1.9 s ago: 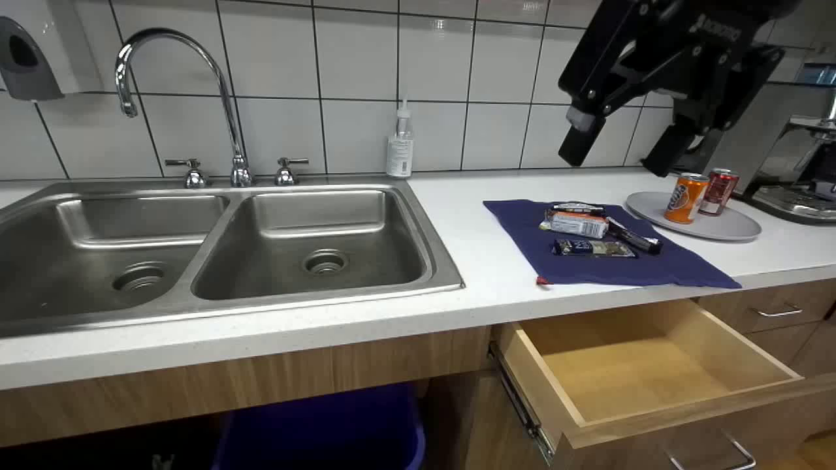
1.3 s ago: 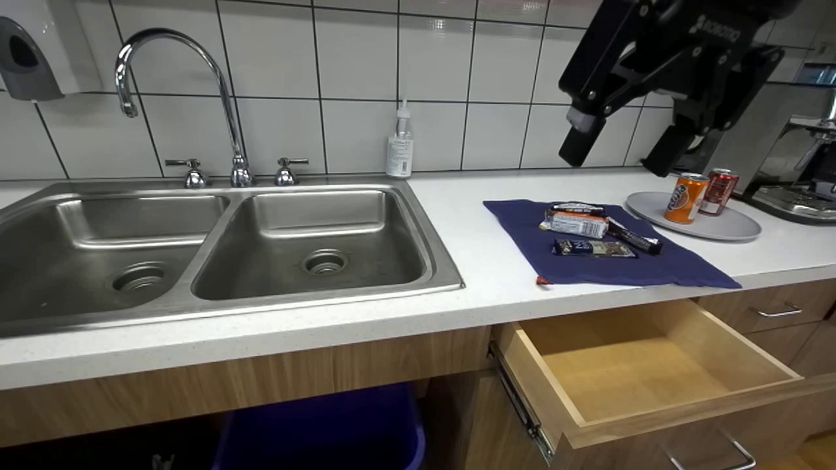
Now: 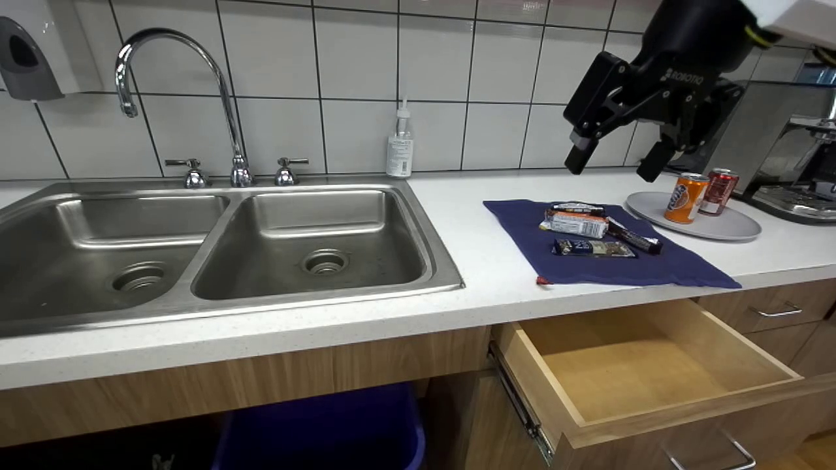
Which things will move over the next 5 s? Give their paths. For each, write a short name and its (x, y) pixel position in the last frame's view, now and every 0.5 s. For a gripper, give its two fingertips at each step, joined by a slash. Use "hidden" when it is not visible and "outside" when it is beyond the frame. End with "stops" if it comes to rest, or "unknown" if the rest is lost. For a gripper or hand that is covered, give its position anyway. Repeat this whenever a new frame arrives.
gripper: (639, 174)/(574, 170) (640, 169)/(580, 165) (626, 162)/(570, 159) (610, 158)/(562, 159) (605, 158)/(566, 163) (606, 163)/(569, 169) (601, 166)/(566, 172) (601, 166)/(565, 172) (599, 174)/(564, 181) (597, 178)/(565, 186) (593, 183)/(566, 194)

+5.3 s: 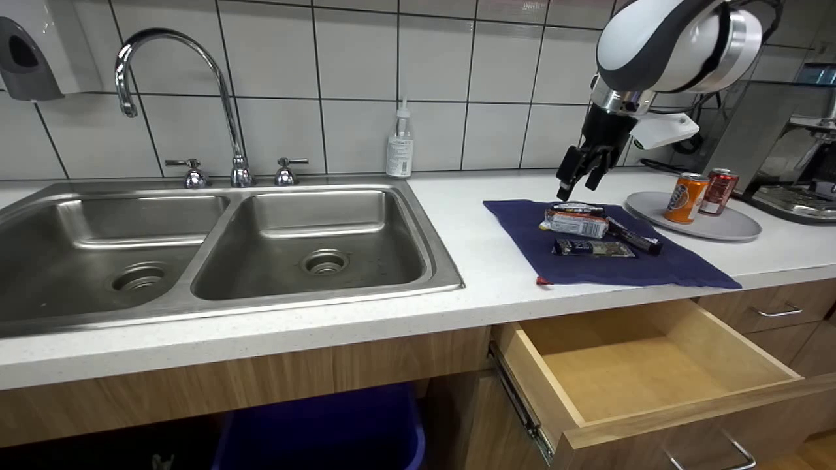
orange and white snack bar: (575, 225) (575, 225) (575, 225) (575, 225) (577, 225) (578, 225) (577, 221) (574, 212) (571, 204) (575, 209) (586, 217)
gripper: (588, 188)/(564, 199) (585, 196)/(563, 209) (582, 205)/(562, 219) (581, 211)/(562, 224) (580, 214)/(561, 227) (572, 221)/(564, 227) (571, 221)/(566, 225) (566, 208)/(561, 212) (563, 200)/(558, 205) (566, 205)/(560, 209) (577, 212)/(572, 217)

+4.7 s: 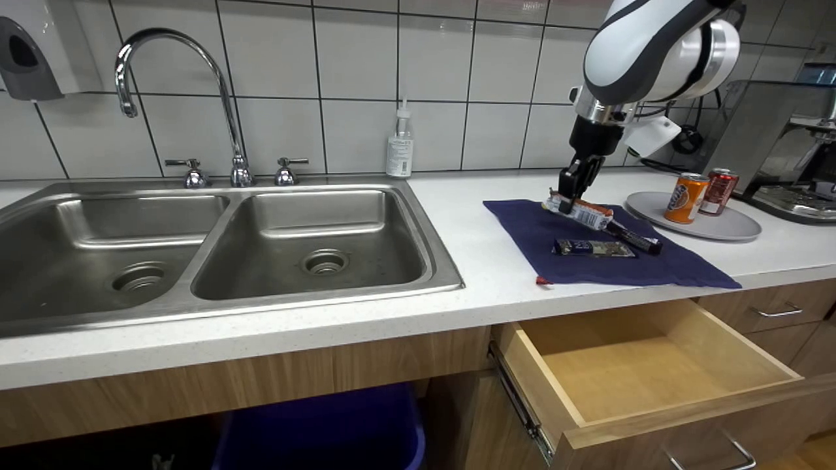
orange and white snack bar: (579, 211) (592, 223) (600, 236) (614, 245) (642, 259) (674, 277) (701, 289) (713, 303) (718, 322) (722, 335) (698, 366)
gripper: (570, 207)/(565, 212) (583, 217)/(578, 223) (589, 230)/(584, 236) (599, 241)/(594, 248) (626, 250)/(623, 259) (658, 270)/(658, 280) (683, 285)/(684, 295) (695, 296)/(698, 307) (698, 316)/(702, 328) (704, 330)/(708, 343) (703, 330)/(709, 349)

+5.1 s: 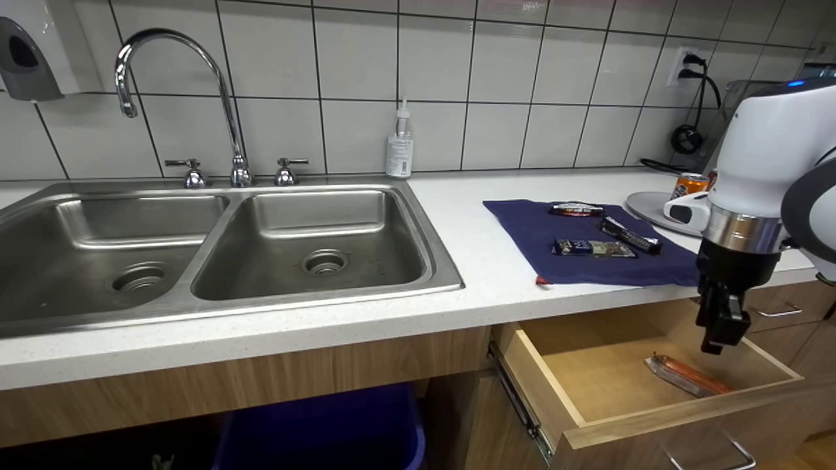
gripper: (701, 326)/(710, 351) (693, 295)/(705, 335) (691, 268)/(696, 306) (682, 242)/(679, 275) (666, 221)/(652, 248) (645, 219)/(622, 239) (640, 222)/(614, 238) (641, 227)/(614, 240) (638, 230)/(611, 240) (629, 234)/(618, 237) (626, 233)/(621, 235)

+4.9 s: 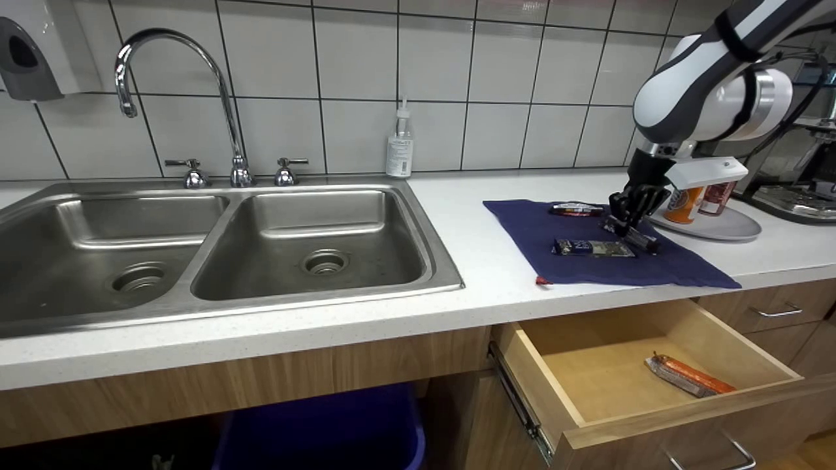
dark brown snack bar: (631, 235) (628, 229) (635, 233) (650, 245) (667, 261) (689, 274) (700, 287) (701, 292) (703, 298) (705, 304) (707, 310)
gripper: (627, 233)/(621, 235) (624, 228)/(619, 230) (630, 230)/(624, 232) (641, 242)/(635, 244) (659, 257)/(654, 260) (677, 269)/(673, 274) (687, 282)/(684, 287) (687, 287)/(686, 294) (684, 296)/(684, 303) (688, 301)/(688, 308) (692, 305)/(693, 313)

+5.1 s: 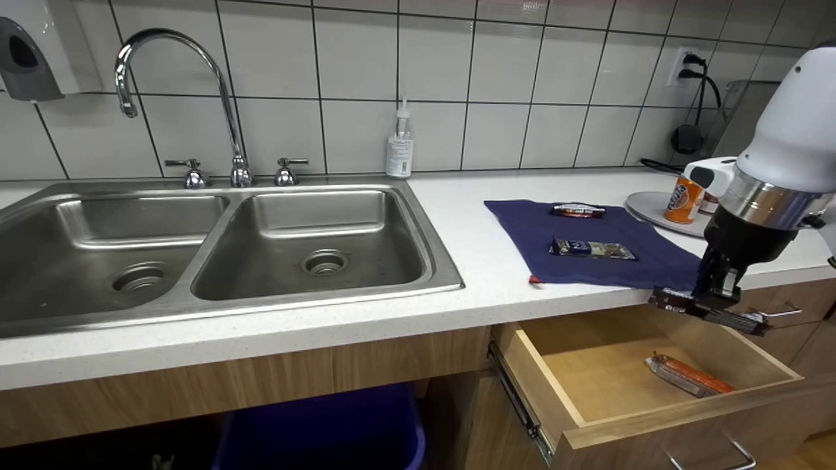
dark brown snack bar: (708, 312) (683, 347) (651, 388) (645, 396) stops
gripper: (693, 306)/(693, 313) (696, 307)/(697, 316) (699, 293)/(701, 325) (701, 277)/(701, 317) (690, 253)/(684, 288) (667, 215)/(654, 244) (653, 200)/(637, 227) (653, 200)/(637, 227) (642, 196)/(626, 223) (627, 191)/(611, 216) (620, 186)/(604, 210)

